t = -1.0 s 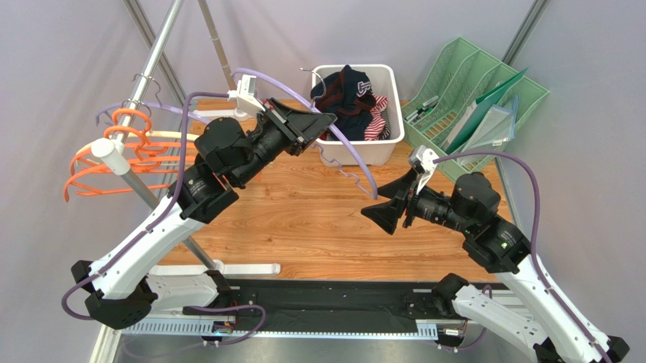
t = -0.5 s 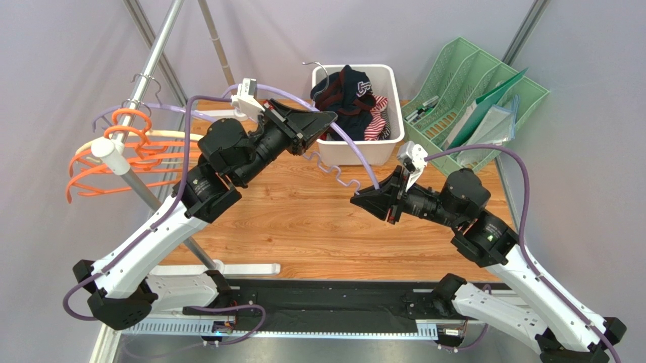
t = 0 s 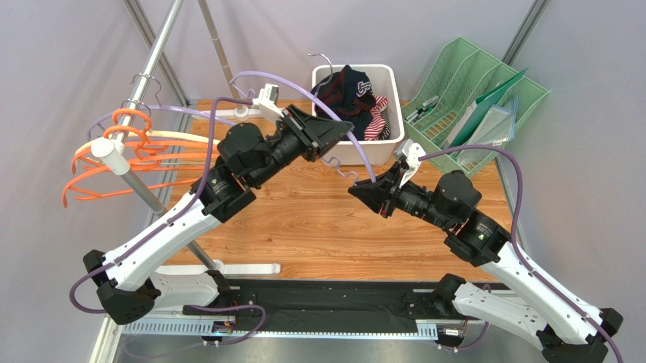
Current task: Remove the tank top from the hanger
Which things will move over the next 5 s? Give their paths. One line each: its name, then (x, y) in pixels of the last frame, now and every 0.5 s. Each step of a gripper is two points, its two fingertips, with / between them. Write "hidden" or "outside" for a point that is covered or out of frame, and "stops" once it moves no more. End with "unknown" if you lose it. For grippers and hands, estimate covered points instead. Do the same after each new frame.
purple hanger: (308, 121) (319, 111) (326, 111) (332, 110) (333, 114) (329, 119) (330, 120) (316, 92) (260, 62) (214, 76) (202, 97)
robot's left gripper: (351, 128)/(352, 125) (378, 167)/(382, 164) (373, 165)/(377, 164) (376, 162)/(383, 161) (370, 166)/(380, 166) (378, 167)/(387, 168) (387, 165)/(387, 165) (382, 107)/(382, 107) (332, 54)/(332, 54) (263, 51)/(263, 51) (253, 70)/(253, 70)
robot's right gripper: (351, 187)/(353, 185) (355, 180)/(357, 178) (364, 182)/(365, 181) (363, 183)/(365, 181) (366, 187)/(368, 185) (362, 189)/(364, 187) (362, 190)/(364, 188) (402, 186)/(423, 173) (409, 187)/(434, 178) (406, 188)/(431, 179) (401, 189)/(426, 179)

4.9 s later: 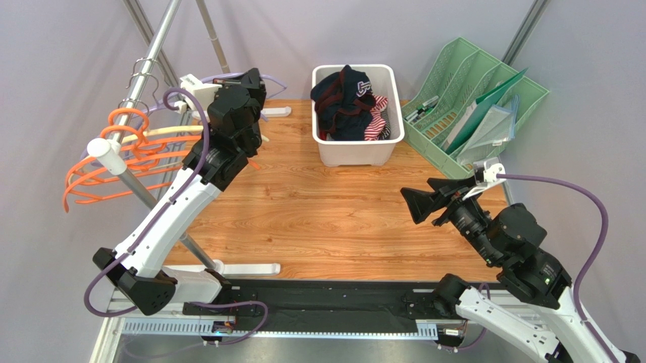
purple hanger: (204, 95) (194, 105) (187, 107) (187, 108) (186, 111) (182, 111) (160, 109) (182, 104) (167, 109) (178, 108) (180, 110)
robot's left gripper: (252, 70)/(252, 70) (258, 88)/(261, 60) (244, 93)/(238, 59) (255, 99)/(249, 65) (262, 107)/(258, 74) (298, 97)/(305, 68) (282, 105)/(294, 78) (338, 105)/(362, 103) (387, 203)/(399, 228) (337, 262)/(348, 284) (312, 248)/(326, 263)
robot's right gripper: (402, 189)/(427, 180) (398, 190)/(424, 180) (395, 189)/(421, 180) (395, 189)/(420, 180) (394, 189)/(419, 180) (391, 189)/(416, 180) (387, 189)/(412, 180) (372, 192)/(396, 184) (363, 202)/(387, 196) (364, 216)/(387, 214) (359, 227)/(374, 226)

